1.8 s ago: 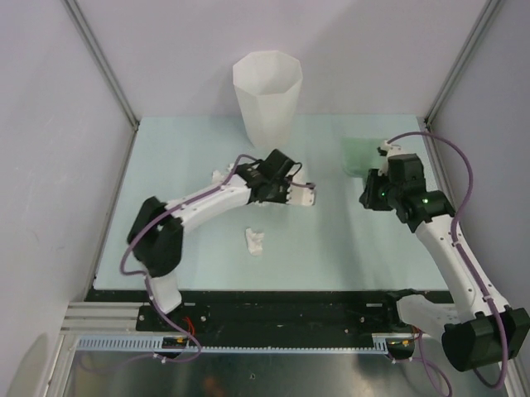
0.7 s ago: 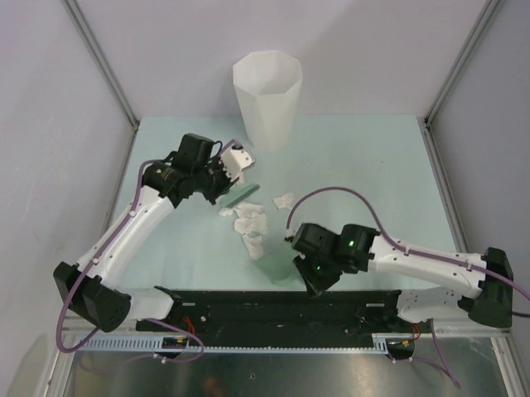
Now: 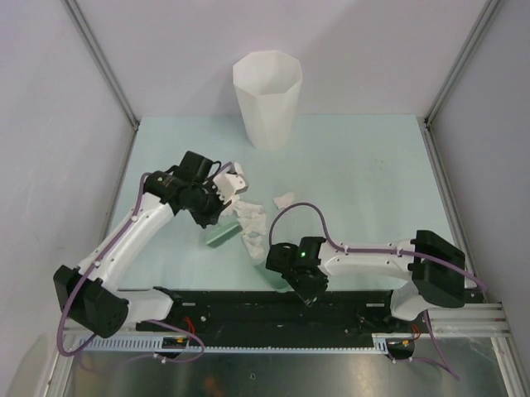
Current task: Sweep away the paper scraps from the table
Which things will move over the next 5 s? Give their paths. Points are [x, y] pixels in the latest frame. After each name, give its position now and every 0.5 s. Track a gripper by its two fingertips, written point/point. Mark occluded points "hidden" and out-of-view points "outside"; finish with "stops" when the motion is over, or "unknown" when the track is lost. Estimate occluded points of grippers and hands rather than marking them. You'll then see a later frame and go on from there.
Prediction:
green dustpan: [276, 275] [268, 261] [263, 253] [264, 229] [277, 167] [304, 98] [314, 44] [274, 44] [279, 48] [280, 26] [311, 96]
green hand brush: [220, 231] [239, 244] [232, 233] [209, 212] [201, 210] [200, 215] [200, 220] [201, 224] [202, 226] [204, 224] [213, 207]
white paper scrap 1: [253, 245] [263, 254] [265, 258] [265, 237] [279, 175] [301, 107] [300, 59] [271, 55] hidden hidden hidden
white paper scrap 2: [253, 224] [262, 233] [266, 238] [268, 217] [284, 155] [311, 88] [319, 35] [266, 40] hidden hidden hidden
robot's left gripper: [215, 221]/[215, 221] [240, 229]/[240, 229] [225, 220]/[225, 220] [193, 195]/[193, 195] [194, 200]/[194, 200] [194, 206]/[194, 206] [194, 208]/[194, 208] [195, 213]/[195, 213] [196, 214]/[196, 214] [195, 214]/[195, 214] [202, 200]/[202, 200]
robot's right gripper: [310, 303]/[315, 298] [300, 283]/[305, 279] [296, 280]/[301, 276] [300, 274]/[305, 269] [306, 204]/[312, 201] [321, 138]/[328, 135] [322, 95]/[329, 93] [298, 79]/[302, 74] [316, 69]/[317, 64] [317, 58]/[321, 52] [332, 138]/[340, 134]

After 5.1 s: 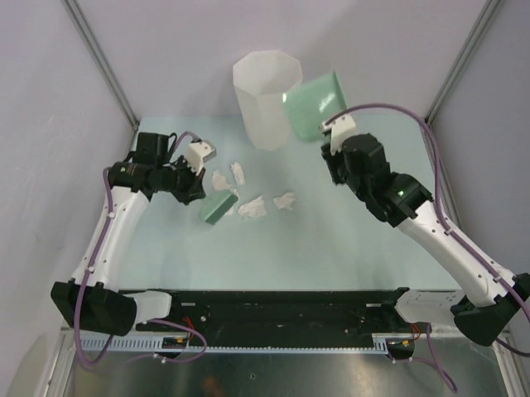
green dustpan: [316, 109] [306, 212] [296, 231] [294, 227] [297, 221] [294, 176] [288, 109] [294, 53] [283, 35] [277, 51] [286, 20]
green hand brush: [214, 204] [249, 182] [265, 186] [278, 204] [275, 200] [253, 198] [223, 203] [218, 208] [217, 213] stops
white paper scrap 3: [253, 208] [253, 208] [255, 210] [262, 215] [265, 214] stops
white paper scrap 4: [284, 201] [284, 201] [284, 201] hidden hidden hidden [295, 105] [300, 63] [285, 46] hidden hidden
robot's left gripper: [204, 195]/[204, 195] [244, 171]/[244, 171] [263, 169]/[263, 169] [283, 191]/[283, 191] [272, 190]/[272, 190] [233, 164]/[233, 164] [209, 190]/[209, 190] [209, 197]/[209, 197] [208, 202]/[208, 202] stops
robot's right gripper: [330, 160]/[337, 156] [328, 252]/[334, 250] [319, 266]/[325, 264] [317, 261]/[322, 259] [320, 255]/[326, 253] [325, 238]/[331, 235] [313, 159]/[320, 156] [314, 98]/[320, 94] [317, 68]/[320, 64] [316, 67]/[316, 62] [325, 47]/[328, 42]

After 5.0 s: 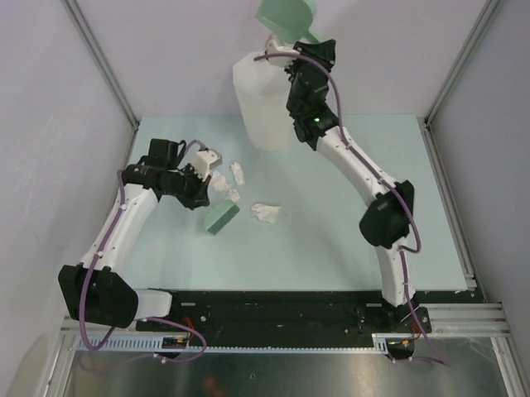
green dustpan: [287, 17] [291, 96] [296, 237] [289, 249] [284, 227] [289, 217] [300, 195] [317, 68] [295, 28] [280, 36] [276, 80]
green hand brush: [217, 213] [223, 200] [235, 198] [243, 205] [268, 213] [246, 203] [211, 188] [210, 198] [210, 203] stops
white paper scrap 3: [266, 213] [266, 213] [266, 213] [267, 213] hidden [294, 218] [302, 197] [315, 77] [300, 28] hidden hidden
robot's left gripper: [208, 202]/[208, 202] [212, 189]/[212, 189] [227, 185]/[227, 185] [240, 190]/[240, 190] [261, 200]/[262, 200] [247, 191]/[247, 191] [205, 179]/[205, 179] [202, 189]/[202, 189] [202, 194]/[202, 194] stops
robot's right gripper: [326, 46]/[330, 41] [311, 147]/[318, 143] [325, 272]/[331, 268] [318, 284]/[324, 280] [309, 262]/[314, 259] [310, 258]/[316, 255] [321, 233]/[327, 230] [325, 116]/[332, 114] [319, 64]/[324, 60] [321, 58]/[324, 53] [319, 61]/[322, 57]

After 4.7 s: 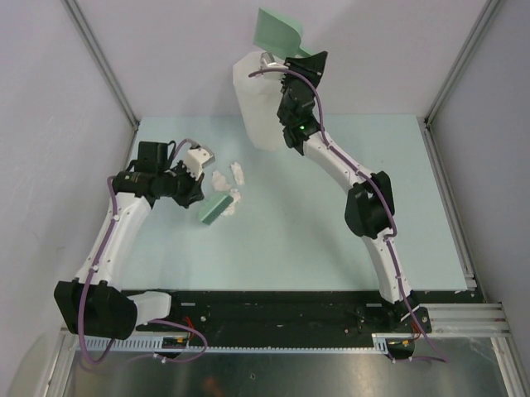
green dustpan: [280, 36] [273, 111] [267, 187] [260, 232] [260, 237] [261, 230] [265, 201] [277, 113] [290, 41] [284, 35] [277, 45]
green hand brush: [211, 206] [210, 199] [210, 191] [219, 193] [237, 205] [231, 205] [212, 196] [207, 203] [208, 209] stops
white paper scrap 5: [230, 203] [230, 203] [230, 203] [233, 203] [252, 221] [267, 233] [270, 207] [282, 125] [300, 50] hidden hidden
robot's left gripper: [202, 196]/[202, 196] [198, 189]/[198, 189] [199, 176]/[199, 176] [215, 181]/[215, 181] [237, 193]/[237, 193] [233, 196]/[233, 196] [198, 182]/[198, 182] [197, 191]/[197, 191] [200, 196]/[200, 196] stops
robot's right gripper: [322, 57]/[324, 53] [303, 76]/[310, 71] [294, 218]/[299, 213] [294, 267]/[299, 262] [299, 265]/[303, 261] [293, 258]/[298, 254] [301, 249]/[306, 245] [307, 145]/[313, 141] [320, 83]/[325, 79] [308, 65]/[311, 61] [319, 60]/[319, 55]

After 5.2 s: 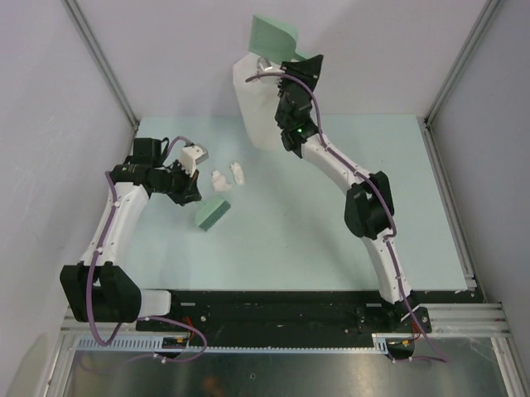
green dustpan: [275, 41] [275, 106] [276, 170] [276, 220] [277, 229] [274, 236] [268, 237] [261, 234] [268, 217] [275, 135] [288, 87]
green hand brush: [209, 211] [215, 193] [222, 175] [234, 171] [254, 201] [223, 195] [235, 207] [241, 215] [215, 192] [212, 205] [212, 211]
white paper scrap 6: [220, 181] [221, 182] [221, 184] [227, 191] [248, 224] [249, 223] [253, 228] [261, 233] [270, 218] [279, 140] [288, 99]
white paper scrap 7: [238, 173] [238, 173] [239, 173] [244, 181] [263, 219] [262, 225] [268, 230] [270, 236] [277, 222] [285, 145] hidden
robot's left gripper: [200, 197]/[200, 197] [200, 175]/[200, 175] [220, 147]/[220, 147] [244, 166]/[244, 166] [253, 192]/[253, 192] [222, 180]/[222, 180] [231, 197]/[231, 197] [242, 202]/[242, 202] [205, 179]/[205, 179] [204, 194]/[204, 194] [205, 197]/[205, 197]
robot's right gripper: [317, 60]/[319, 56] [311, 95]/[319, 90] [310, 221]/[315, 217] [311, 250]/[316, 246] [313, 256]/[317, 252] [314, 261]/[318, 256] [313, 267]/[317, 262] [299, 258]/[303, 254] [304, 247]/[308, 242] [306, 174]/[312, 170] [319, 134]/[324, 130]

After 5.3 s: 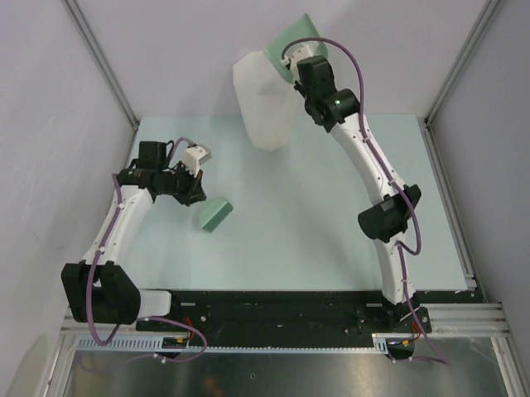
green dustpan: [297, 51] [287, 50] [279, 49] [280, 38] [305, 40] [313, 177] [304, 218] [307, 222] stops
green hand brush: [212, 212] [212, 212] [212, 213] [212, 212] [214, 212] [214, 213] [213, 213] [212, 213] [255, 187] hidden hidden
robot's left gripper: [205, 197]/[205, 197] [206, 198]/[206, 198] [206, 197]/[206, 197] [206, 197]/[206, 197] [207, 197]/[207, 197] [205, 199]/[205, 199] [204, 200]/[204, 200] [204, 200]/[204, 200] [236, 184]/[236, 184] [305, 190]/[305, 190] [323, 207]/[325, 219]
robot's right gripper: [324, 96]/[330, 91] [320, 59]/[323, 54] [324, 53]/[324, 49] [324, 51]/[326, 46] [320, 88]/[328, 84] [327, 226]/[333, 224] [321, 259]/[327, 257] [308, 261]/[334, 253] [329, 216]/[358, 214] [371, 209]/[399, 218] [367, 208]/[395, 217]

